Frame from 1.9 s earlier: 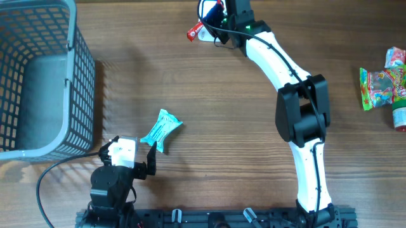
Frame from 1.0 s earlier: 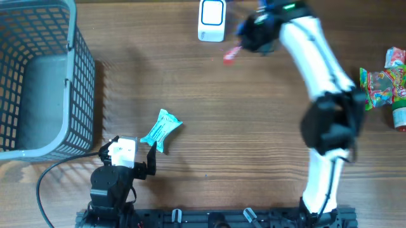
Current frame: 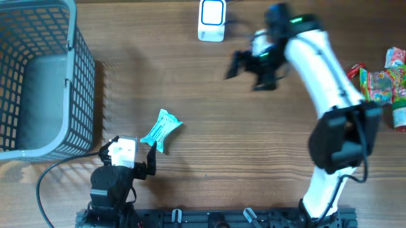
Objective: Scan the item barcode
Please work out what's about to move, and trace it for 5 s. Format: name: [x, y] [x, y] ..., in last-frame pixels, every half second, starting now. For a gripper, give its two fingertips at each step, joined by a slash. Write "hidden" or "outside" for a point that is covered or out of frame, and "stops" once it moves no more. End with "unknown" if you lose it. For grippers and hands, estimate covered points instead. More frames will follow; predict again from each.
teal packet: [161, 130] [161, 130] [161, 130] [160, 130] [168, 124] [185, 92] [172, 66] [170, 68] [174, 76] [185, 56] [199, 23]
robot's right gripper: [227, 77]/[254, 88] [159, 120]/[180, 137] [160, 125]/[174, 139] [157, 123]/[166, 133] [165, 128]/[167, 129] [187, 89]/[187, 89] [173, 67]/[173, 65] [171, 71]/[171, 68] [180, 102]/[180, 103] [196, 42]/[197, 44] [206, 24]/[207, 26]

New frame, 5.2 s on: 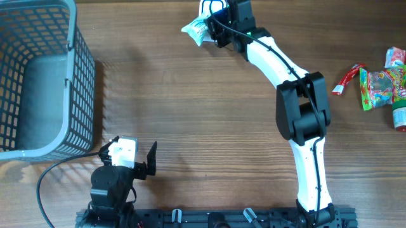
teal packet: [200, 27] [311, 23] [349, 58] stops
robot's left gripper: [121, 137]/[154, 143] [121, 137]/[154, 143] [121, 137]/[154, 143] [121, 137]/[154, 143] [121, 137]/[154, 143] [121, 137]/[154, 143] [121, 137]/[154, 143] [121, 137]/[154, 143] [121, 137]/[154, 143] [121, 137]/[154, 143] [114, 121]/[150, 127]
robot's right gripper: [206, 23]/[206, 24] [321, 21]/[321, 23] [351, 40]/[354, 67] outside outside [403, 131]/outside [358, 111]/[387, 115] [327, 106]/[352, 115] [311, 111]/[338, 120] stops

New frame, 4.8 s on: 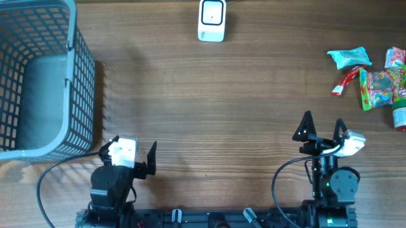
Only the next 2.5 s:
robot's left gripper: [121, 137]/[153, 143] [114, 118]/[149, 124] [111, 120]/[145, 123] stops

